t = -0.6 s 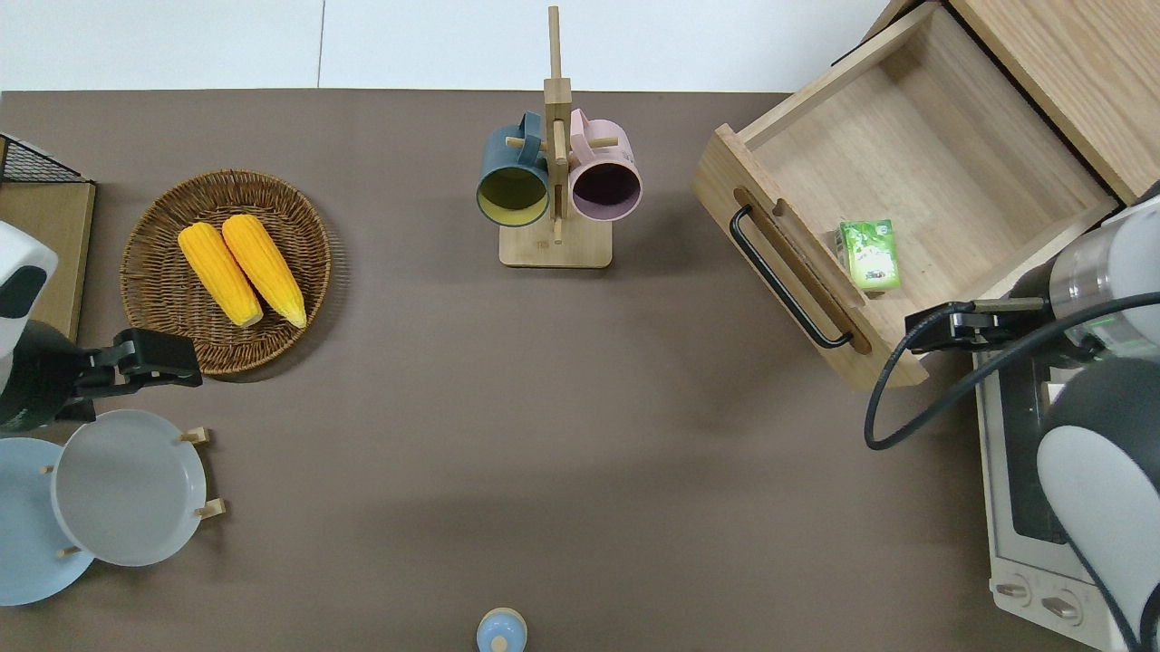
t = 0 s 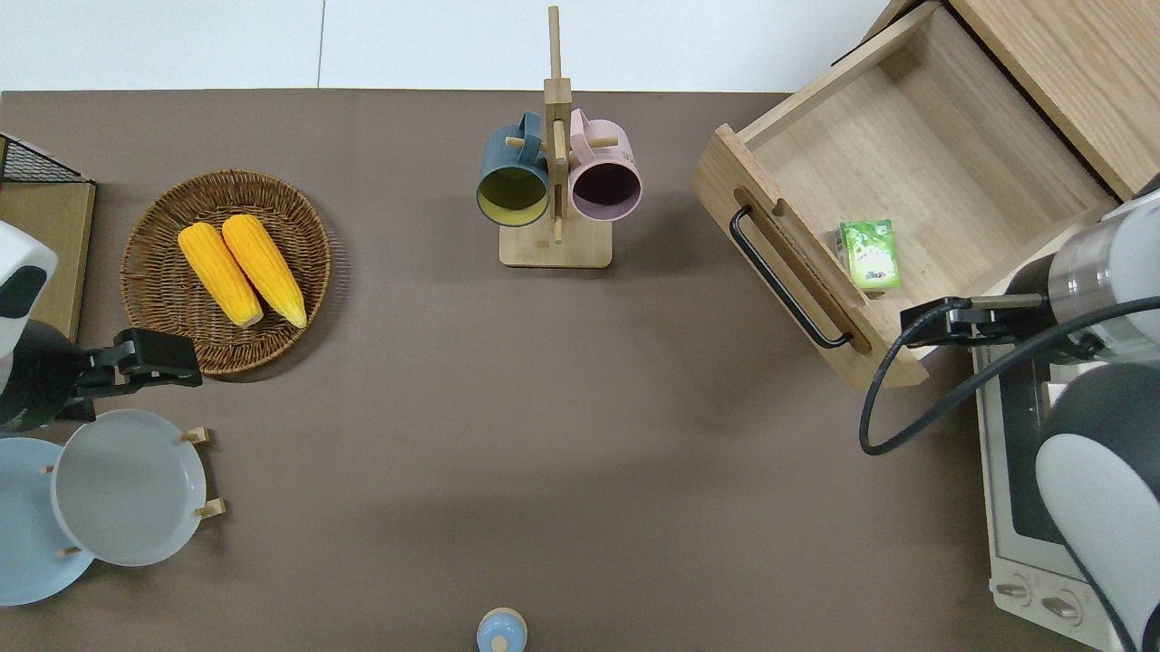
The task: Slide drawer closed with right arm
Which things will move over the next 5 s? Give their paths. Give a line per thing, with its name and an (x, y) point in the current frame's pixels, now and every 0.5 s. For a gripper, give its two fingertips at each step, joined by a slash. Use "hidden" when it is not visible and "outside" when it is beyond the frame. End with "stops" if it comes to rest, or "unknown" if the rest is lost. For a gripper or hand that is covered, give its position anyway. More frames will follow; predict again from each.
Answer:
robot's right gripper: (1012, 336)/(912, 338) (1013, 332)/(913, 334) (1007, 322)/(907, 325) (1009, 321)/(908, 323) (1004, 322)/(903, 324) (988, 326)/(886, 334) (962, 341)/(902, 344) (916, 373)/(915, 373) (872, 400)/(871, 400) (786, 402)/(785, 401) (743, 376)/(743, 375)

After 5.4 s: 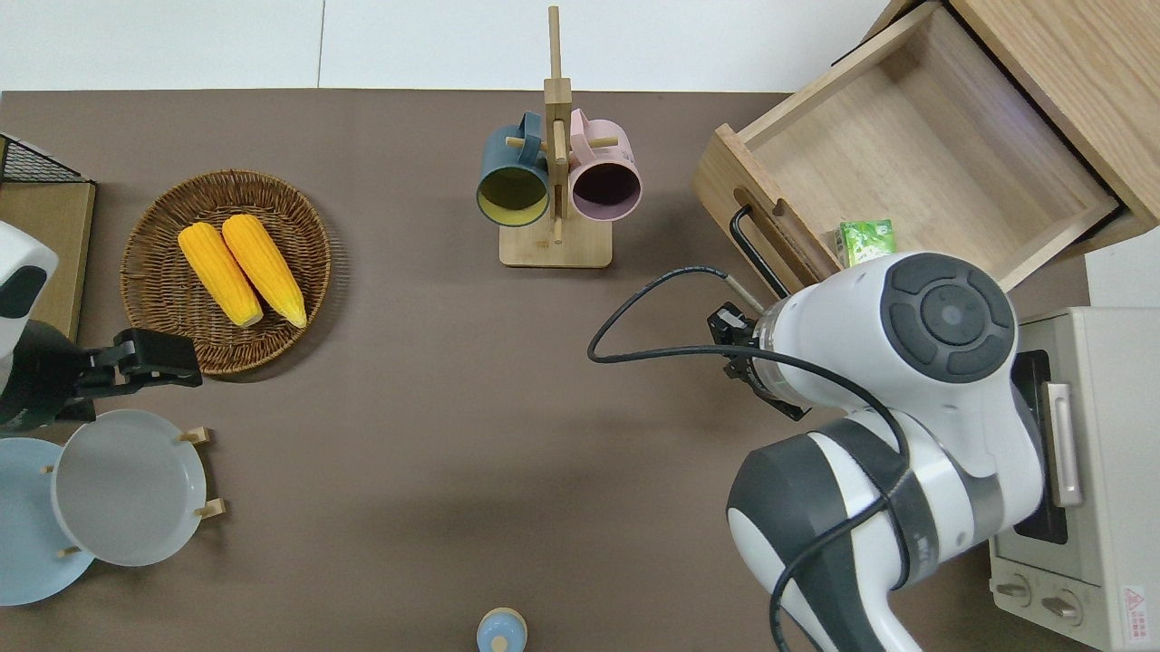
wooden drawer with black handle: (904, 190) (904, 190) (904, 190) (908, 188) (930, 172) (981, 136) (1044, 91) (1088, 59) (1100, 51) stops
small green packet: (870, 254) (870, 254) (870, 254) (872, 252) (890, 239) (939, 204) (1002, 159) hidden hidden hidden hidden
robot's right gripper: (735, 368)/(734, 368) (719, 347)/(718, 347) (740, 327)/(739, 327) (750, 318)/(749, 317) (778, 299)/(777, 298) (832, 269)/(831, 269) (901, 240)/(900, 239) (961, 215)/(960, 214) (972, 210)/(971, 210) (965, 206)/(961, 203) (957, 240)/(900, 219)

